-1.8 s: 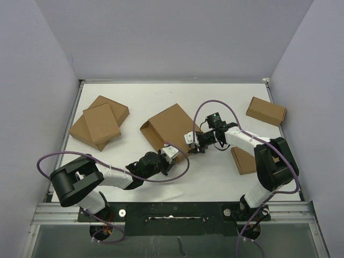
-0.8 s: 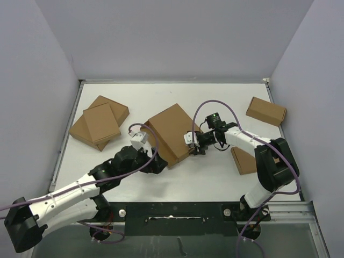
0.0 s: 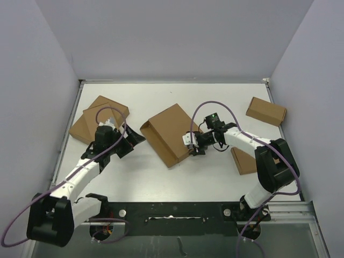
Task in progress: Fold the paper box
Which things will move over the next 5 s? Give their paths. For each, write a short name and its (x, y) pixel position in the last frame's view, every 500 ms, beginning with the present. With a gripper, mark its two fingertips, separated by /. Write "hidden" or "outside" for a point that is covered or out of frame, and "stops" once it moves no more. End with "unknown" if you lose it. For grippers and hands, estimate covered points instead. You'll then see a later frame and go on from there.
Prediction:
robot's left gripper: (133, 148)/(145, 138) (141, 148)/(152, 138) (142, 140)/(152, 130) (144, 135)/(154, 125) (149, 128)/(153, 124) (144, 136)/(156, 127) (143, 144)/(156, 137) (146, 149)/(159, 144) (148, 147)/(160, 143) (152, 156)/(165, 151) (159, 155)/(171, 150)

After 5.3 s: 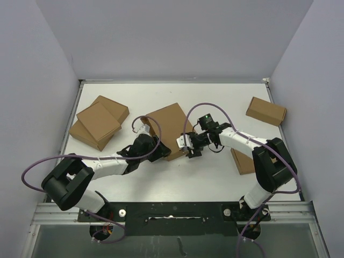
large brown cardboard box: (170, 131) (171, 131) (171, 131) (172, 130) (174, 130) (174, 130) (175, 130) (176, 130) (179, 130) (177, 131) (182, 129)
robot's left gripper: (164, 153)/(170, 150) (160, 155)/(172, 149) (144, 123)/(156, 115) (142, 125)/(154, 118) (151, 118)/(152, 117) (146, 126)/(154, 122) (149, 142)/(150, 142) (156, 136)/(157, 136) (159, 135)/(161, 135) (145, 138)/(155, 135) (148, 139)/(159, 133)
robot's right gripper: (186, 156)/(182, 145) (185, 155)/(181, 144) (185, 156)/(181, 145) (185, 156)/(181, 145) (184, 155)/(180, 145) (190, 159)/(185, 142) (199, 129)/(202, 126) (192, 129)/(195, 130) (193, 131)/(197, 130) (190, 123)/(193, 123) (196, 125)/(197, 126)

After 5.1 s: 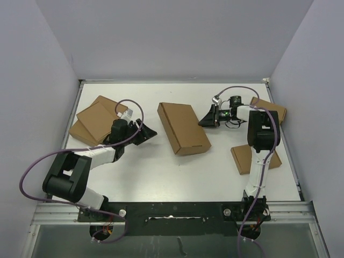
large brown cardboard box: (184, 129) (192, 123) (181, 128) (178, 129) (195, 128) (200, 129) (199, 131) (195, 133) (191, 134) (188, 135) (188, 135)
robot's left gripper: (150, 136)/(156, 133) (166, 126)/(171, 123) (162, 129)/(169, 127) (160, 126)/(167, 125) (178, 120)/(185, 120) (165, 126)/(176, 123) (173, 123)/(182, 119) (163, 133)/(175, 130) (172, 143)/(183, 139) (159, 133)/(173, 131) (152, 147)/(159, 145)
robot's right gripper: (198, 125)/(199, 126) (200, 131)/(201, 131) (188, 137)/(189, 137) (213, 120)/(216, 118) (221, 114)/(223, 112) (221, 116)/(223, 115) (206, 117)/(206, 117) (217, 127)/(218, 127) (209, 140)/(209, 140) (218, 131)/(222, 127) (212, 135)/(213, 134)

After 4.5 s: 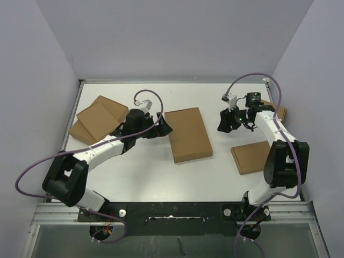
large brown cardboard box: (188, 135) (188, 135) (190, 134) (194, 128) (191, 122) stops
robot's left gripper: (157, 132)/(172, 130) (152, 148)/(159, 146) (165, 127)/(171, 127) (180, 110)/(187, 110) (151, 95)/(164, 94) (128, 92)/(144, 95) (117, 88)/(132, 89) (116, 91)/(131, 92) stops
robot's right gripper: (217, 130)/(223, 125) (213, 135)/(215, 134) (206, 152)/(206, 151) (189, 150)/(189, 148) (184, 139)/(184, 136) (211, 102)/(221, 82) (232, 85)/(250, 72) (238, 82)/(258, 71) (243, 82)/(263, 71) stops

